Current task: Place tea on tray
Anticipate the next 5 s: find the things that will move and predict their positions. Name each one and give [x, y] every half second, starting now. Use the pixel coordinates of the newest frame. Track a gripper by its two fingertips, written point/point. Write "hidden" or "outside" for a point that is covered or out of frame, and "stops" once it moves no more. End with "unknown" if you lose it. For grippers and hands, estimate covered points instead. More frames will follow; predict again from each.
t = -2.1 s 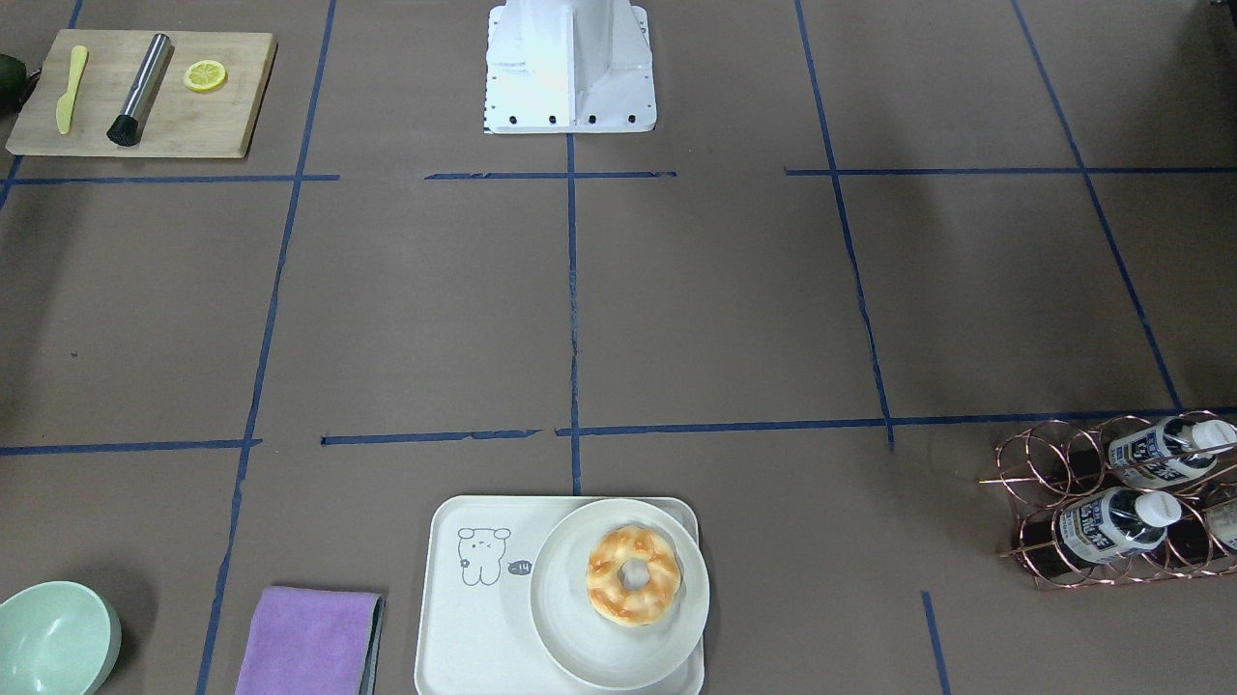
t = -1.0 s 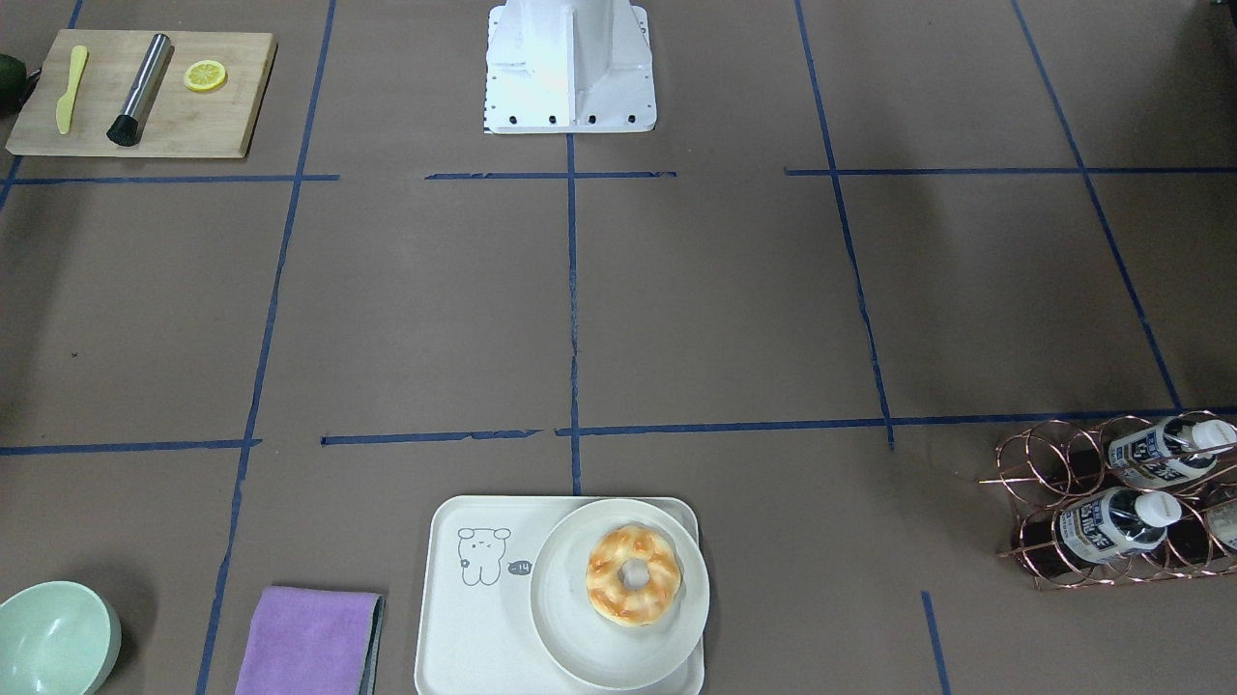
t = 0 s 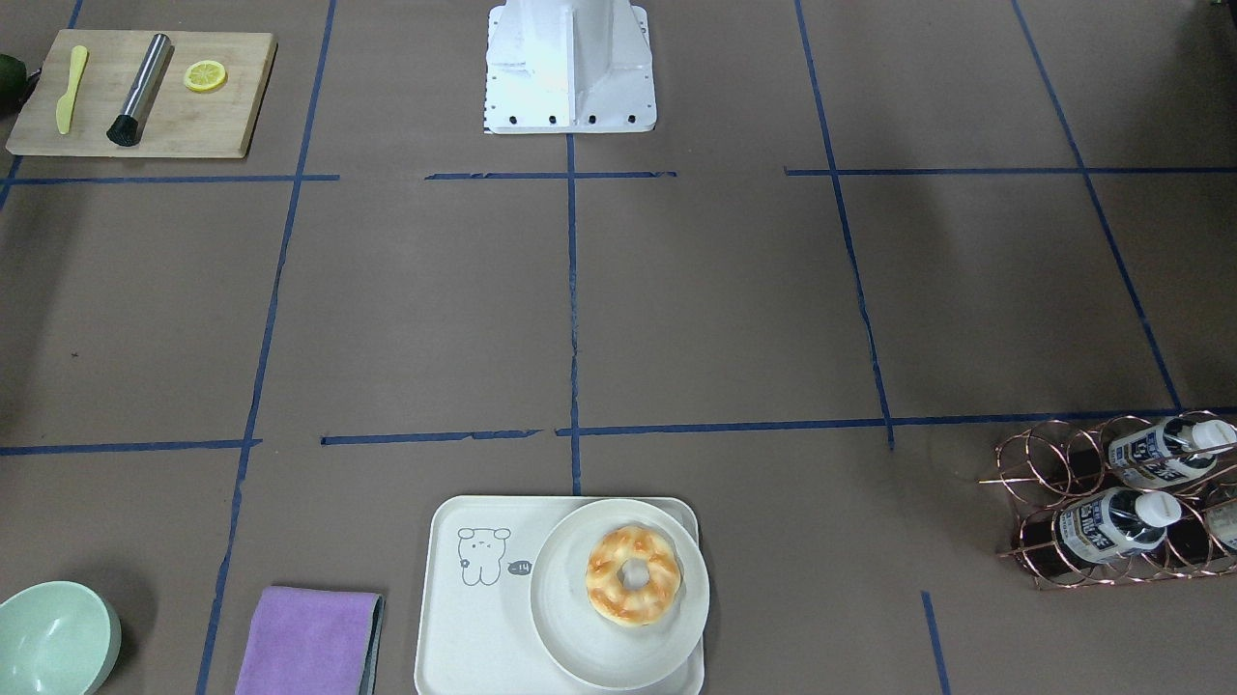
robot's left gripper: outside outside outside outside/[1201, 324] outside/[1213, 361] outside/[1181, 390] outside/[1177, 422] outside/[1175, 443] outside/[1178, 448] [1235, 447]/[1183, 448] [1224, 448]/[1191, 449]

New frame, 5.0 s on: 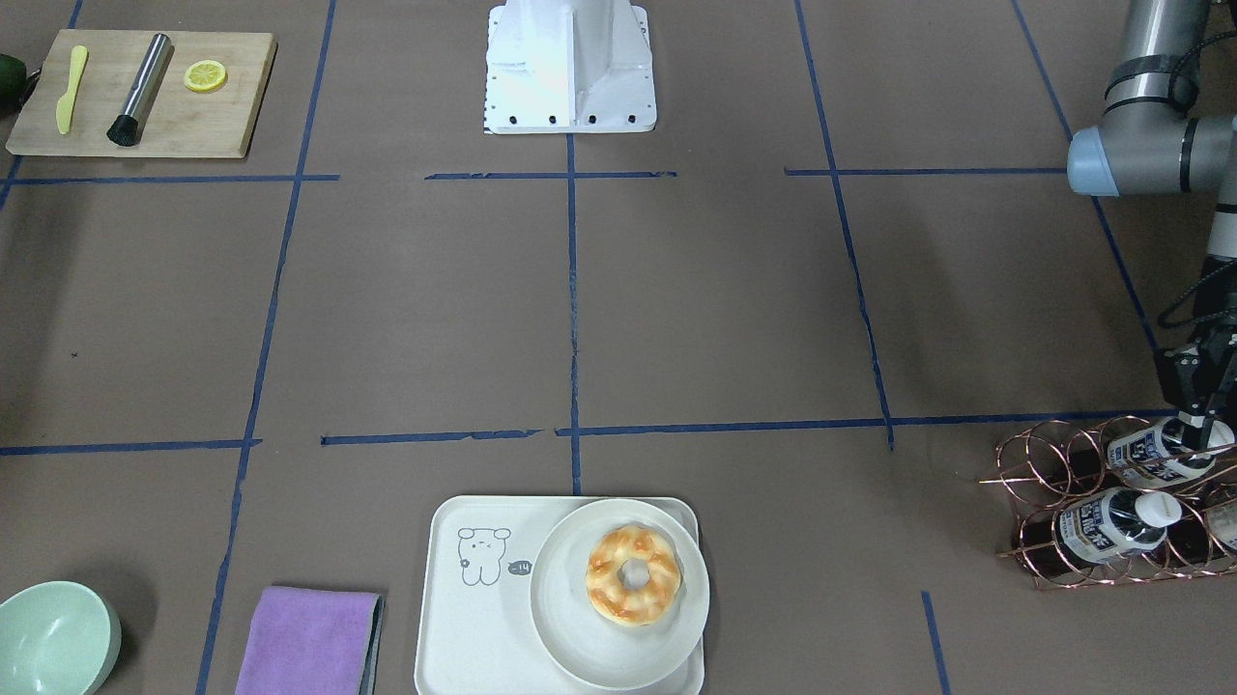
dark tea bottle with white cap: [1148, 456] [1154, 451] [1159, 446] [1165, 441] [1176, 435] [1187, 428] [1202, 411] [1211, 353] [1126, 313] [982, 285] [852, 267]
robot's left gripper: [1224, 448]/[1190, 449] [1207, 439]/[1176, 438] [1213, 435]/[1182, 434] outside/[1228, 436] outside outside outside outside outside [1138, 245]/[1098, 240] [874, 248]/[838, 237]

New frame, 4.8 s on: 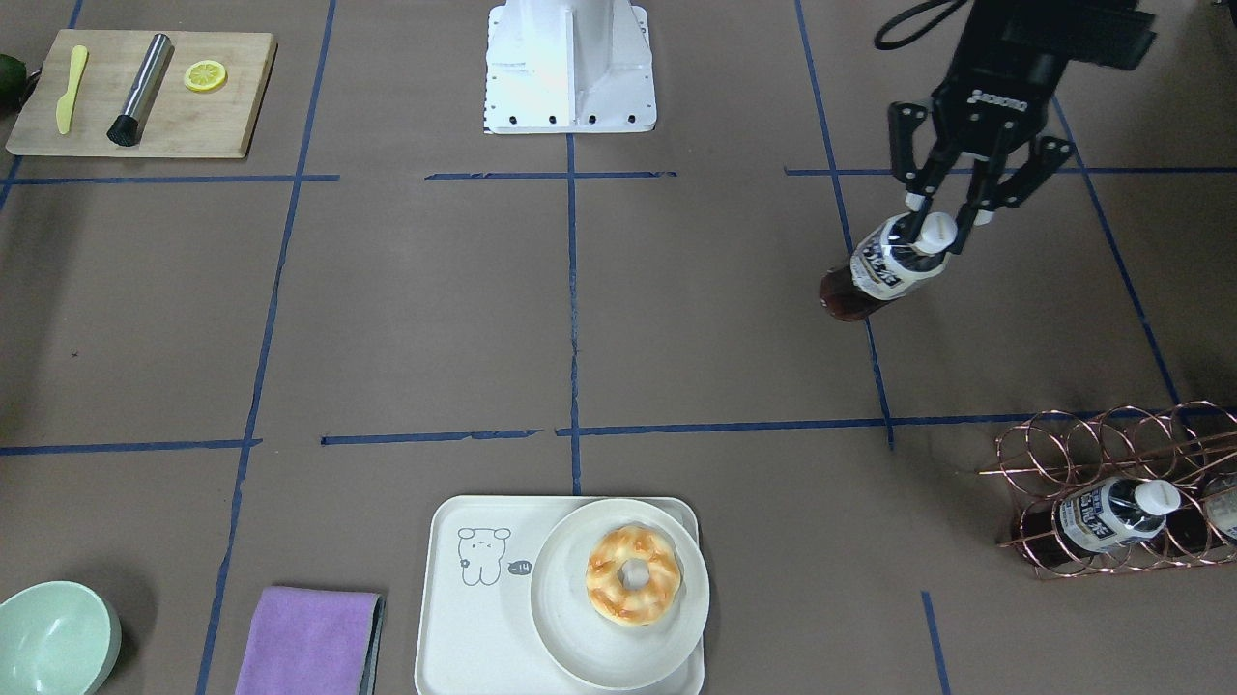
dark tea bottle with white cap: [885, 266] [784, 268] [683, 271] [596, 274] [586, 286] [580, 292] [574, 291] stops
robot's left gripper: [951, 253]/[914, 244] [752, 237]/[720, 225] [647, 244]/[618, 232] [610, 255]/[582, 243] [597, 269]/[569, 258] [596, 271]/[568, 260] [606, 271]/[553, 250] [615, 257]/[537, 225] [662, 261]/[579, 230] [828, 324]/[744, 305] [1020, 280]/[933, 272]

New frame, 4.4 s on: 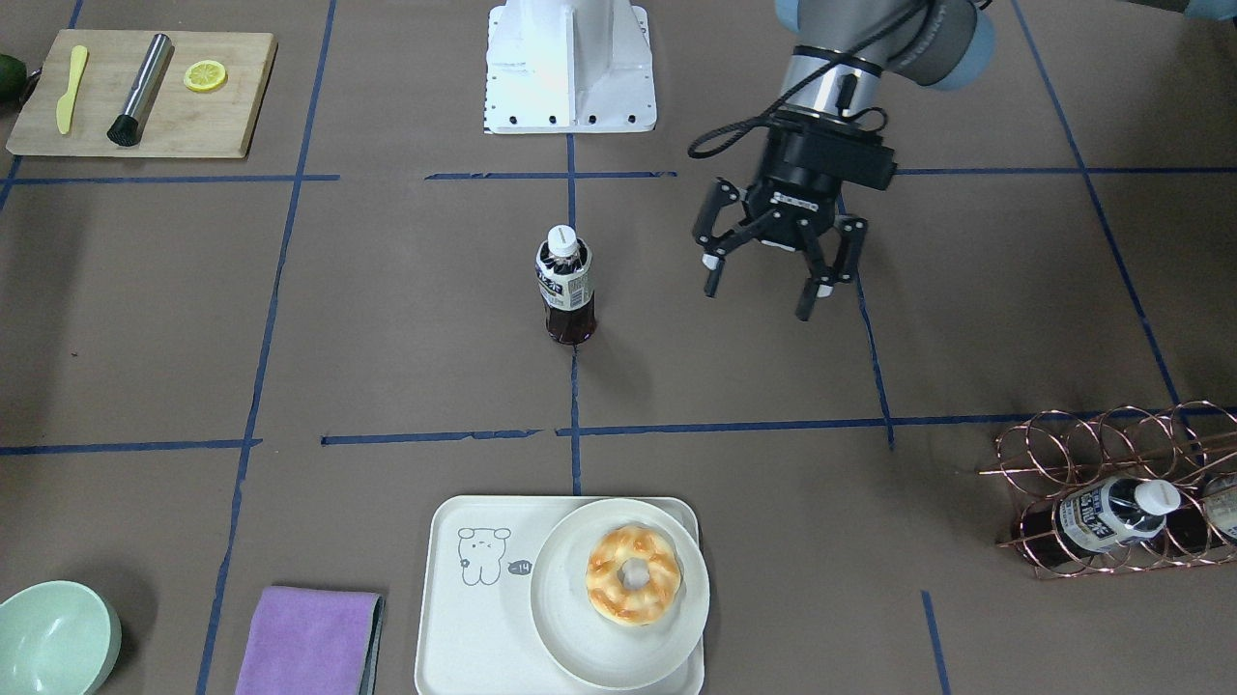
robot's left gripper: [794, 317]/[709, 295] [989, 291]/[903, 282] [1141, 242]/[1050, 237] [1228, 205]/[1135, 200] outside/[1159, 197] outside/[1187, 197] outside/[1190, 194] outside/[1192, 194] stops
robot's right gripper: outside outside [75, 316]/outside [340, 264]/[242, 272] [505, 229]/[415, 236] [584, 227]/[500, 231] [605, 234]/[527, 237] [594, 243]/[540, 245] [588, 250]/[541, 251] stops

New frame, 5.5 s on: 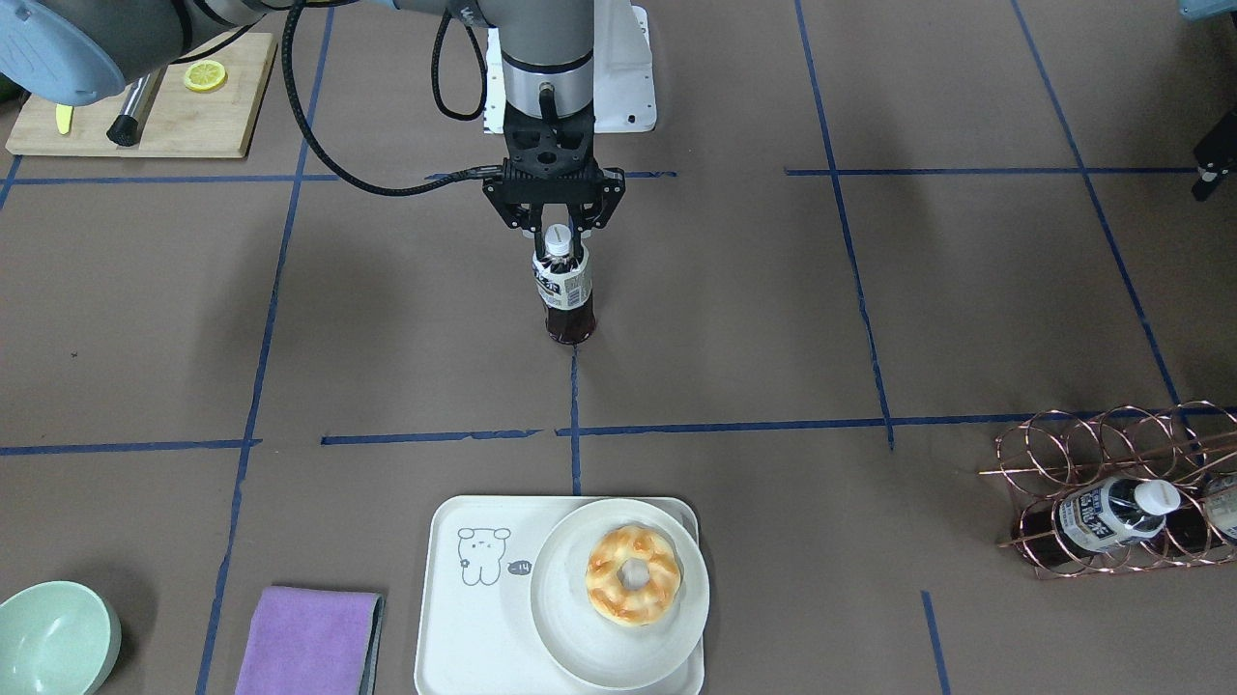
dark tea bottle with white cap: [564, 288] [548, 294] [518, 369] [478, 494] [452, 580] [459, 577] stops
robot's left gripper: outside/[1201, 194] outside/[1201, 194] outside/[1202, 195] outside/[1207, 191] outside/[1217, 189] outside/[1221, 189] outside/[1222, 189] outside/[1222, 190] outside/[1222, 191] outside/[1222, 192] outside
robot's right gripper: [576, 253]/[538, 254] [562, 244]/[531, 244] [514, 327]/[479, 326] [467, 487]/[428, 485] [443, 567]/[405, 566] [446, 571]/[408, 570] [457, 559]/[420, 558] [457, 557]/[417, 557] [485, 548]/[381, 553] [422, 421]/[318, 432] [313, 299]/[208, 313]

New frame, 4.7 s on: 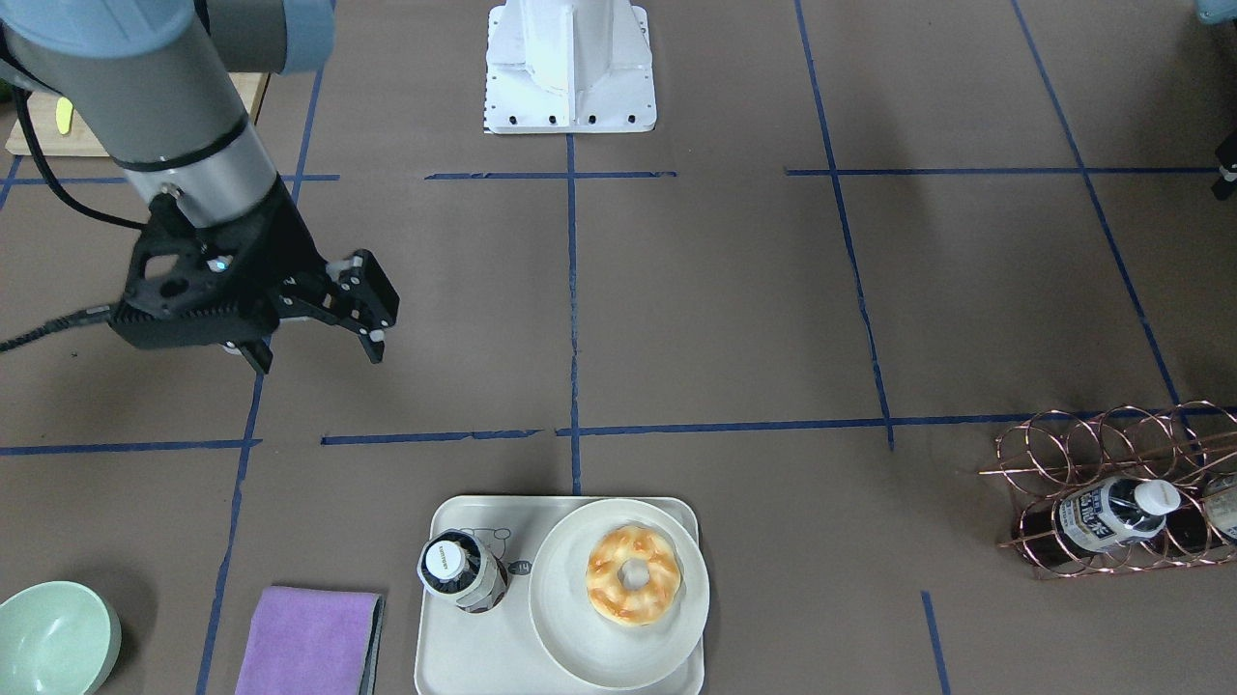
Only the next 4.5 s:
robot's left gripper: outside/[1222, 193] outside outside outside outside outside outside outside stops
robot's right gripper: [372, 353]/[268, 365] [280, 289]/[175, 305] [118, 286]/[11, 311] outside outside outside outside outside stops

